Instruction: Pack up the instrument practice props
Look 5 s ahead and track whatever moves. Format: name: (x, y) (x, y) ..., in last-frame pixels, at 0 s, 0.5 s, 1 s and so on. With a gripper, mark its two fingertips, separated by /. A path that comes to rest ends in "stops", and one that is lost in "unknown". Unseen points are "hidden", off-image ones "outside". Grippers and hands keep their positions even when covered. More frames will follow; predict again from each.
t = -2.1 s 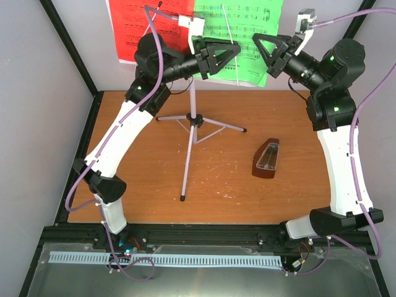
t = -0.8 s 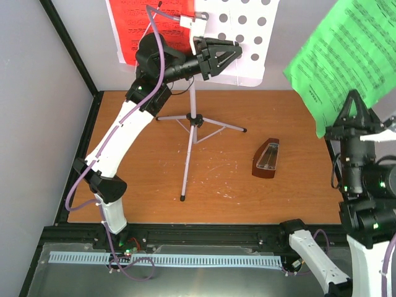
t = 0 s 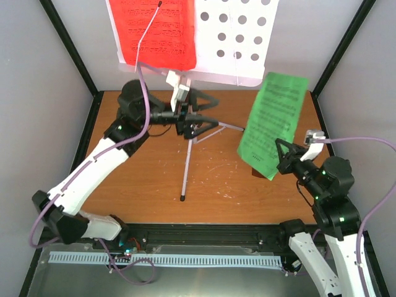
green music sheet: (273, 124) (237, 159) (231, 171) (221, 177) (214, 176) (217, 174) (222, 171) stops
red music sheet: (155, 32) (155, 32) (155, 32) (155, 32) (155, 32) (165, 32) (181, 32) stops
pale pink music stand: (192, 75) (192, 75) (192, 75) (192, 75) (192, 75) (201, 74) (212, 73) stops
robot's left gripper: (219, 103)/(218, 123) (189, 145)/(196, 154) (182, 152)/(191, 155) (183, 158)/(191, 159) (186, 165)/(190, 165) (196, 166)/(198, 166) (207, 165)/(208, 165) (189, 152)/(200, 153) (149, 120)/(161, 119) (146, 113)/(159, 115) (142, 109)/(157, 112)
robot's right gripper: (278, 139)/(278, 139) (249, 167)/(249, 167) (241, 175)/(241, 176) (233, 180)/(234, 180) (236, 170)/(248, 172) (240, 167)/(257, 169) (242, 165)/(259, 168) (231, 156)/(248, 152) (218, 103)/(232, 93) (210, 49)/(227, 45) (208, 36)/(222, 34)

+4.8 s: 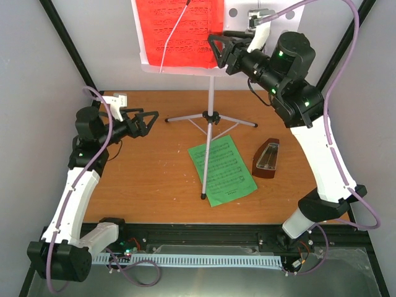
red music sheet: (181, 32) (180, 31) (179, 30) (179, 30) (179, 30) (180, 29) (183, 29) (228, 28) (296, 41) (278, 94) (230, 159)
robot's left gripper: (143, 110)/(157, 113) (140, 104)/(155, 109) (136, 81)/(150, 90) (148, 38)/(155, 46) (165, 28)/(169, 31) (176, 32)/(177, 32) (175, 35)/(175, 35) (174, 34)/(175, 35) (171, 31)/(174, 35) (168, 52)/(176, 63) (142, 96)/(160, 108)
robot's right gripper: (209, 38)/(224, 35) (205, 36)/(217, 33) (206, 33)/(209, 33) (207, 32)/(207, 31) (208, 31)/(208, 31) (208, 31)/(209, 31) (211, 31)/(211, 31) (238, 36)/(239, 35) (324, 76)/(325, 76) (251, 142)/(252, 141) (238, 180)/(239, 180)

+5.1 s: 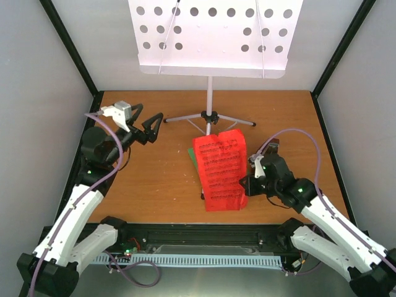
red music sheet: (221, 171) (226, 178) (231, 177) (236, 175) (242, 176) (239, 174) (230, 170) (227, 167) (231, 170) stops
robot's left gripper: (142, 105)/(162, 114) (138, 115)/(160, 122) (137, 115)/(160, 123) (136, 115)/(159, 123) (137, 116)/(160, 124) (138, 116)/(161, 124) (144, 119)/(165, 126) (162, 140)/(176, 142) (192, 152)/(204, 153) (195, 145)/(208, 148) (204, 140)/(212, 142)
robot's right gripper: (240, 182)/(241, 181) (250, 185)/(251, 185) (256, 183)/(256, 183) (257, 183)/(257, 183) (258, 185)/(259, 185) (251, 184)/(251, 184) (238, 175)/(239, 175) (234, 168)/(244, 170) (240, 164)/(260, 169) (248, 162)/(265, 170) (242, 166)/(259, 174)

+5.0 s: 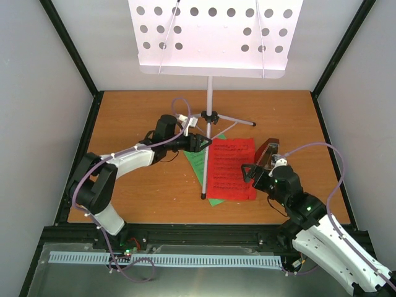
pale pink music stand: (211, 73) (211, 73) (206, 79) (204, 81) (204, 82) (204, 82) (204, 82) (205, 82) (208, 81) stops
robot's left gripper: (204, 141)/(212, 142) (210, 139)/(212, 140) (206, 144)/(208, 145) (199, 150)/(205, 153) (183, 138)/(196, 143) (182, 139)/(194, 144) (182, 140)/(195, 146) (183, 142)/(195, 148) (183, 144)/(195, 149) (182, 143)/(194, 148) (170, 128)/(187, 137)
robot's right gripper: (243, 166)/(260, 174) (240, 166)/(257, 174) (238, 165)/(256, 171) (221, 142)/(237, 144) (210, 130)/(218, 131) (208, 131)/(212, 131) (209, 130)/(211, 130) (211, 131)/(212, 129) (214, 130)/(216, 127) (216, 138)/(231, 125) (217, 129)/(228, 134)

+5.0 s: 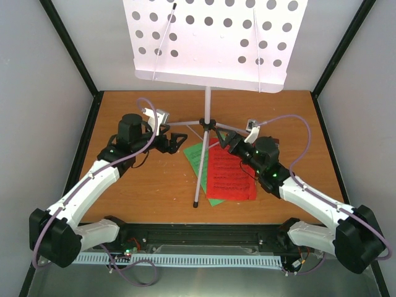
robot's right gripper: (217, 129)/(227, 134) (215, 126)/(225, 134) (216, 125)/(220, 138) (217, 122)/(219, 134) (214, 125)/(215, 131) (214, 125)/(214, 130) (213, 127)/(213, 129) (213, 128)/(215, 129) (213, 130)/(214, 128) (211, 135)/(225, 124) (216, 127)/(228, 131)

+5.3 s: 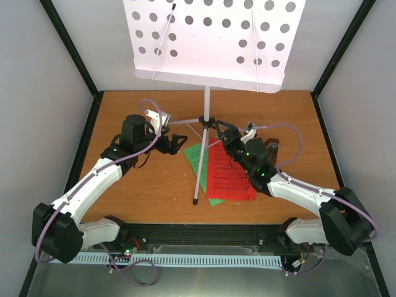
robot's left gripper: (169, 129)/(186, 138) (169, 129)/(187, 138) (169, 129)/(187, 138) (169, 129)/(186, 138) (168, 129)/(186, 138) (178, 136)/(192, 143) (192, 146)/(203, 151) (200, 150)/(206, 153) (203, 150)/(207, 152) (204, 149)/(206, 150) (202, 144)/(204, 145)
robot's right gripper: (217, 122)/(221, 132) (213, 121)/(214, 130) (213, 125)/(213, 127) (212, 125)/(213, 126) (209, 133)/(222, 127) (231, 124)/(252, 116) (217, 112)/(229, 106) (208, 96)/(215, 86) (202, 85)/(206, 75) (200, 87)/(201, 83) (196, 85)/(197, 81)

